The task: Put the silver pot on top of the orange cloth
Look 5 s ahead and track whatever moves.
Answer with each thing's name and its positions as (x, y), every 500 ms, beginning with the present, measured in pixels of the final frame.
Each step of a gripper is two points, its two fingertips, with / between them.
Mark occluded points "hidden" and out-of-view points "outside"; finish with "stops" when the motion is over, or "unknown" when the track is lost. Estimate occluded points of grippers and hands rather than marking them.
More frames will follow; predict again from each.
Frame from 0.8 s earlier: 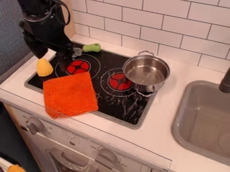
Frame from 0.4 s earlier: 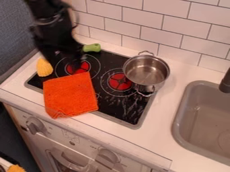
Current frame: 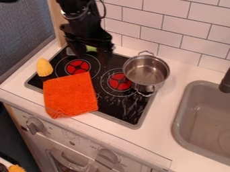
silver pot: (146, 74) (146, 74) (146, 74) (147, 74) (150, 76) (150, 80) (137, 71) (110, 70) (89, 79) (73, 89) (68, 92)
black robot gripper: (80, 57)/(105, 65) (94, 59)/(119, 65) (107, 64)/(132, 68) (117, 70)/(135, 75) (125, 74)/(134, 78) (126, 77)/(131, 79) (111, 68)/(116, 70) (82, 67)/(88, 70) (63, 76)/(69, 78) (48, 85)/(54, 88) (42, 87)/(59, 91)

